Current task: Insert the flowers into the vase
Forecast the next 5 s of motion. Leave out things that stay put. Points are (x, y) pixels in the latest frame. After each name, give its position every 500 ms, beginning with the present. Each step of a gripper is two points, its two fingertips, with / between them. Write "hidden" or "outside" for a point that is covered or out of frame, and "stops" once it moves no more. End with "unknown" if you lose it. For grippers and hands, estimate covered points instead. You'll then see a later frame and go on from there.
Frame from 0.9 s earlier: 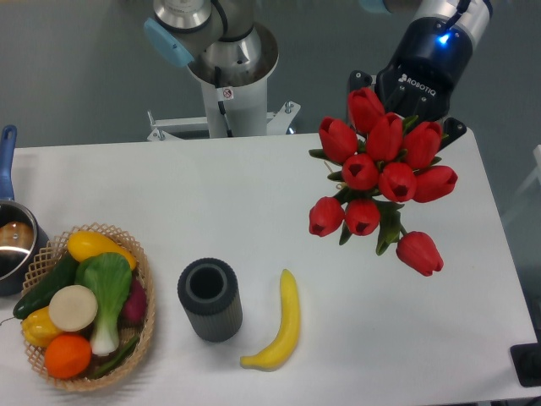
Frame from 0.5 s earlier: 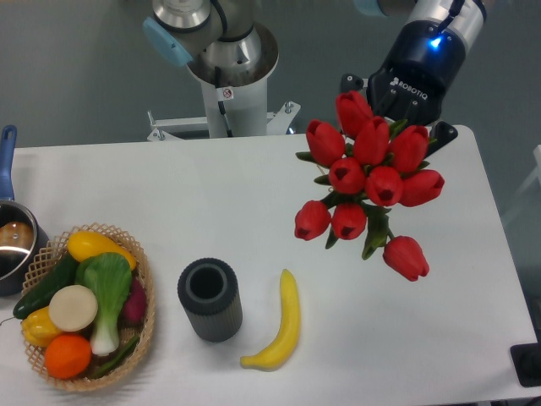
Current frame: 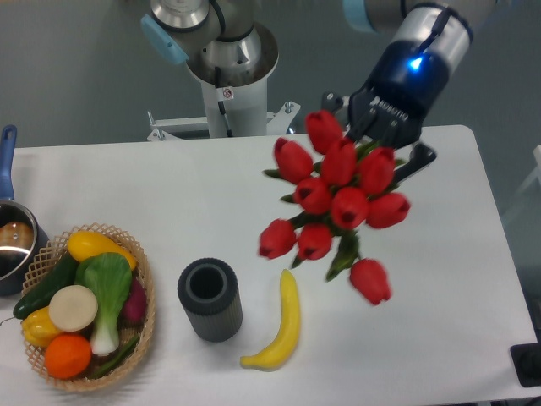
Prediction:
bouquet of red tulips: (336, 200) (259, 229) (197, 229) (183, 197) (194, 173) (188, 176) (187, 196) (188, 212) (197, 229) (204, 243) (210, 253)
gripper: (349, 207)/(321, 190) (301, 238)/(275, 219) (229, 253)/(208, 232) (215, 227)/(198, 206) (219, 208)/(203, 188) (203, 214)/(189, 192) (202, 234)/(188, 212) (205, 244)/(192, 223) (211, 257)/(198, 236) (217, 268)/(204, 247) (221, 276)/(208, 256)

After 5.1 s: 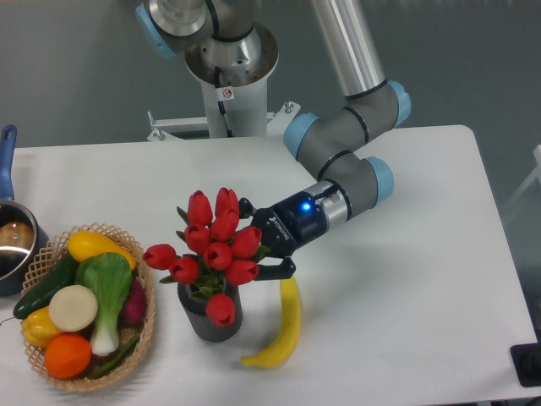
bouquet of red tulips: (211, 254) (211, 257) (209, 264) (208, 269) (207, 273) (205, 276) stops
gripper: (221, 276)/(208, 256) (221, 278)/(208, 259) (221, 284)/(208, 265) (222, 286)/(208, 265) (224, 289)/(209, 267) (231, 294)/(209, 262) (248, 297)/(215, 251) (264, 284)/(226, 242) (316, 228)/(270, 200) (378, 176)/(325, 155) (404, 126)/(370, 97)

